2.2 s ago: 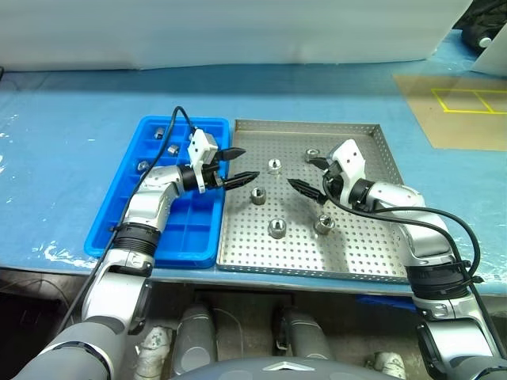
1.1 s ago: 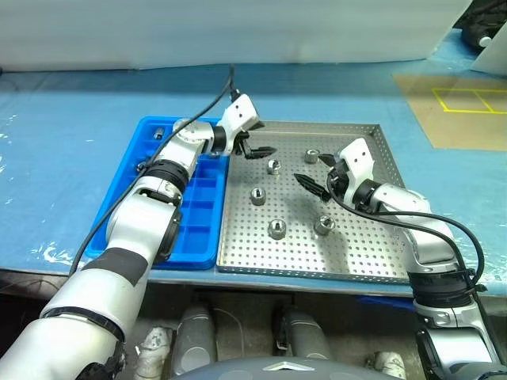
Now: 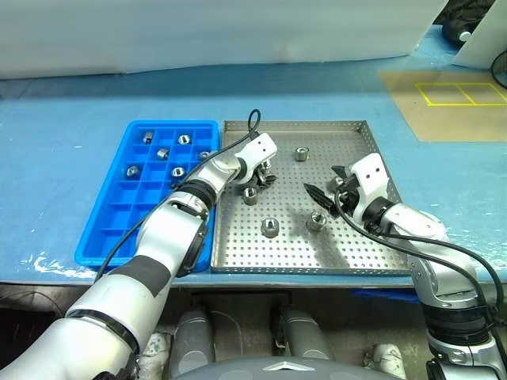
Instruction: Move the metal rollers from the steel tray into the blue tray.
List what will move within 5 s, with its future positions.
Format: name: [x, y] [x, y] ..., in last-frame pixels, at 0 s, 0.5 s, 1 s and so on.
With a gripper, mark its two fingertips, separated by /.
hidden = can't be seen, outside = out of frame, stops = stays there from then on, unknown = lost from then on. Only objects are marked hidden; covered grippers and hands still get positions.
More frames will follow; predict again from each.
metal roller: [265, 165] [263, 165] [259, 161] [240, 152] [185, 169] [130, 187] [128, 190] [141, 196] hidden hidden hidden
metal roller: [250, 196] [248, 196] [246, 197] [249, 197] [261, 198] [273, 198] [275, 198] [274, 197] [268, 196] [260, 195] [254, 195]
metal roller: [270, 227] [268, 227] [266, 228] [269, 229] [280, 231] [290, 233] [291, 232] [290, 231] [286, 230] [279, 228] [274, 227]
metal roller: [316, 222] [314, 220] [312, 220] [315, 223] [326, 228] [338, 234] [338, 234] [337, 233] [333, 229] [325, 225] [320, 222]
left gripper: [268, 161]/[277, 177] [265, 159]/[272, 173] [259, 155]/[266, 167] [239, 145]/[251, 159] [185, 162]/[196, 177] [130, 179]/[142, 194] [129, 183]/[142, 196] [138, 179]/[153, 197] [175, 168]/[190, 188] [235, 151]/[245, 173] [262, 152]/[267, 175]
right gripper: [331, 167]/[303, 184] [334, 169]/[306, 185] [331, 165]/[303, 182] [312, 152]/[287, 169] [270, 151]/[254, 176] [228, 151]/[221, 182] [219, 164]/[215, 195] [225, 161]/[219, 192] [252, 159]/[240, 187] [292, 157]/[274, 181] [314, 158]/[291, 180]

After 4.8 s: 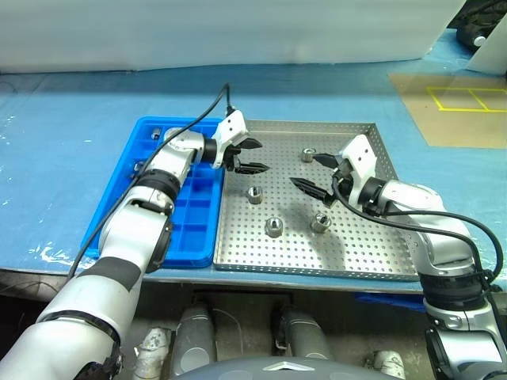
metal roller: hidden hidden hidden hidden hidden hidden hidden hidden [120, 216] [143, 201] [152, 195]
metal roller: [254, 195] [254, 195] [253, 195] [250, 196] [251, 196] [250, 195] [249, 193] [248, 188] [209, 154] [157, 181] [160, 165]
metal roller: [274, 227] [273, 227] [273, 227] [270, 227] [270, 227] [269, 227] [268, 228] [268, 229] [273, 230] [289, 232] [295, 231]
metal roller: [320, 222] [320, 222] [319, 222] [316, 221] [315, 220] [314, 221] [312, 222] [311, 223] [318, 224] [336, 232] [341, 233]
metal roller: hidden hidden [339, 186] [336, 185] [335, 185] hidden hidden hidden hidden hidden [379, 199]
metal roller: [308, 155] [307, 155] [306, 155] [302, 155] [301, 155] [300, 155] [299, 155] [299, 155] [306, 156] hidden [340, 162]
left gripper: [263, 146]/[270, 168] [261, 162]/[263, 185] [259, 179]/[256, 202] [259, 187]/[256, 211] [258, 190]/[257, 210] [257, 189]/[257, 207] [255, 187]/[255, 204] [254, 182]/[254, 199] [215, 144]/[217, 161] [162, 172]/[167, 188] [161, 156]/[172, 170]
right gripper: [312, 156]/[290, 178] [317, 161]/[293, 182] [321, 167]/[296, 186] [324, 169]/[297, 187] [325, 169]/[297, 187] [320, 170]/[294, 189] [313, 173]/[288, 194] [307, 175]/[284, 196] [276, 160]/[260, 188] [208, 161]/[207, 196] [217, 168]/[214, 202]

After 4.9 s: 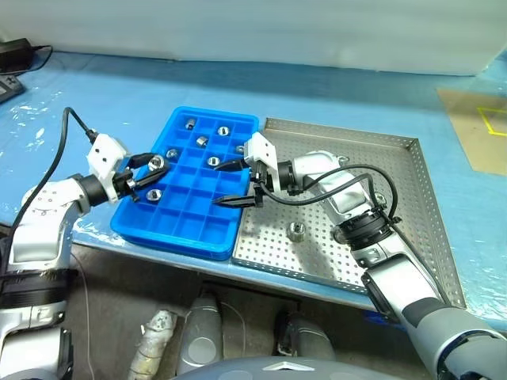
metal roller: [154, 195] [146, 198] [146, 198] [148, 196] hidden [125, 214] [123, 215] [121, 217] [120, 218] [120, 219] [128, 212]
metal roller: [157, 164] [174, 168] [177, 176] [181, 181] hidden hidden [157, 189] [156, 190] [155, 192] [154, 192] [163, 187]
metal roller: [296, 231] [290, 229] [290, 229] [292, 228] [287, 228] [276, 227] [274, 226] [272, 226] [272, 224] [268, 215] [225, 188]
metal roller: [342, 234] [335, 230] [336, 230] [338, 230] [333, 227] [322, 223] [317, 221] [315, 221] [315, 221] [314, 221] [324, 226]
metal roller: [379, 199] hidden hidden hidden [361, 192] [347, 188] [341, 186] [339, 185] [338, 186] [337, 186] hidden
metal roller: [341, 163] [332, 159] [332, 159] [334, 160] [326, 158] [311, 156] [305, 155] [303, 155] [302, 155] [302, 156] [315, 157]
left gripper: [158, 155]/[169, 169] [173, 161]/[185, 173] [177, 159]/[190, 174] [198, 148]/[209, 168] [263, 145]/[267, 168] [280, 194]/[270, 215] [284, 216]/[273, 236] [285, 220]/[274, 240] [283, 221]/[274, 239] [280, 215]/[269, 230] [236, 182]/[230, 200]
right gripper: [213, 168]/[212, 202] [231, 170]/[224, 203] [231, 169]/[224, 202] [253, 169]/[244, 199] [291, 176]/[276, 202] [323, 191]/[302, 214] [329, 202]/[305, 224] [328, 206]/[304, 228] [327, 205]/[303, 228] [325, 205]/[302, 230] [284, 185]/[271, 215]

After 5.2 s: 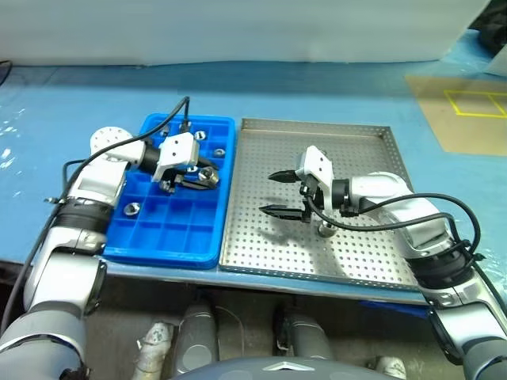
metal roller: [132, 209] [146, 201] [154, 196] hidden [149, 199] [139, 204] [130, 210] hidden [128, 209] [135, 205] [140, 202]
metal roller: [166, 185] [180, 179] [187, 177] [186, 177] [186, 177] hidden hidden hidden hidden [174, 180] [174, 180]
metal roller: [208, 177] [176, 196] [156, 218] [162, 227] [162, 228] hidden hidden hidden [141, 241] [147, 236] [151, 233]
metal roller: [328, 228] [339, 232] [344, 233] [343, 232] [340, 230] [331, 226] [323, 222] [318, 219] [281, 199] [230, 181] [214, 182]
metal roller: hidden hidden hidden hidden hidden hidden [345, 187] [345, 187] hidden [361, 192] [361, 191]
metal roller: [320, 157] [333, 161] [339, 163] [337, 162] [335, 162] [324, 159] [313, 156] [311, 155] [311, 155] [319, 157] [325, 158]
left gripper: [219, 169]/[214, 188] [185, 186]/[187, 205] [164, 204]/[171, 225] [172, 188]/[182, 218] [202, 158]/[214, 188] [232, 166]/[242, 196] [262, 174]/[269, 203] [263, 177]/[268, 206] [227, 163]/[235, 192] [179, 150]/[194, 176] [174, 145]/[190, 170]
right gripper: [268, 177]/[258, 209] [252, 182]/[247, 214] [243, 186]/[241, 219] [249, 185]/[246, 218] [263, 183]/[256, 212] [289, 194]/[277, 219] [315, 205]/[298, 226] [315, 210]/[302, 225] [277, 190]/[268, 204] [225, 172]/[219, 189] [218, 157]/[209, 177]

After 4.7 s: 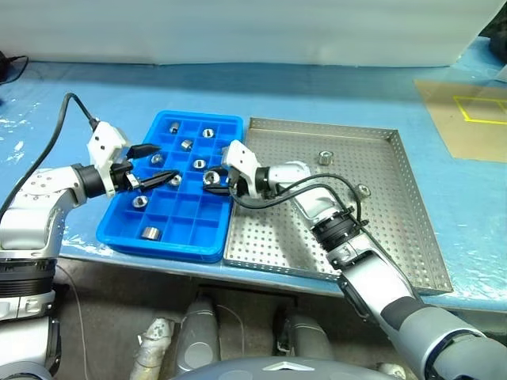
metal roller: [174, 180] [174, 180] [166, 184] hidden [157, 189] [159, 187] [169, 182] [179, 178] [182, 177] [181, 177] hidden
metal roller: [151, 234] [151, 233] [144, 237] [138, 243] [137, 243] [135, 245] hidden hidden hidden [149, 234] [137, 242]
metal roller: [212, 179] [216, 185] [211, 189] [204, 190] [202, 191] [200, 192] hidden hidden hidden [217, 187] [205, 190]
metal roller: [361, 192] [361, 191] [351, 189] [342, 186] [341, 184] [319, 187] [267, 202] [216, 217] [208, 224] [205, 231] [194, 235]
metal roller: [325, 158] [325, 158] [317, 156] [307, 154] [304, 154] [307, 155] [319, 157] [331, 159] [334, 160] [324, 157] [308, 153]
left gripper: [161, 147]/[180, 172] [182, 143]/[197, 168] [222, 146]/[234, 172] [246, 149]/[256, 174] [244, 152]/[252, 178] [227, 161]/[237, 187] [199, 176]/[210, 203] [170, 191]/[184, 218] [177, 186]/[191, 213] [207, 173]/[219, 200] [234, 168]/[242, 194]
right gripper: [207, 170]/[202, 188] [225, 148]/[214, 171] [298, 142]/[277, 161] [342, 164]/[322, 174] [342, 177]/[328, 185] [317, 181]/[308, 193] [263, 195]/[260, 211] [208, 209]/[212, 229] [208, 192]/[209, 216] [261, 150]/[249, 169] [314, 122]/[293, 129]

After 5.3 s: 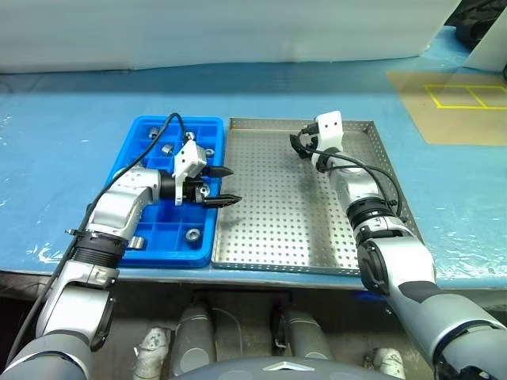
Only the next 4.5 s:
metal roller: [135, 243] [138, 241] [138, 241] [141, 239] [148, 235] [158, 228] [158, 228] [158, 227] [155, 230] [151, 233]
metal roller: [203, 191] [205, 190] [205, 189] [208, 189] [215, 188] [225, 185] hidden hidden hidden [218, 187]
metal roller: [193, 235] [194, 235] [195, 234] [197, 234] [203, 232] [212, 229] [212, 228] [212, 228] [209, 229] [205, 230]
metal roller: [306, 153] [308, 153] [308, 152] [285, 155] [227, 162] [175, 177] [183, 187] [190, 198] [193, 203] [189, 207]
left gripper: [234, 173]/[242, 198] [233, 175]/[240, 201] [231, 175]/[239, 202] [212, 177]/[222, 205] [164, 181]/[180, 209] [124, 188]/[147, 215] [135, 184]/[156, 211] [145, 180]/[165, 206] [173, 174]/[190, 198] [207, 167]/[221, 188]
right gripper: [306, 129]/[290, 135] [306, 136]/[294, 144] [307, 141]/[297, 149] [282, 145]/[273, 155] [217, 152]/[211, 165] [158, 166]/[155, 184] [171, 172]/[166, 193] [183, 178]/[177, 203] [236, 170]/[225, 193] [301, 159]/[285, 177]

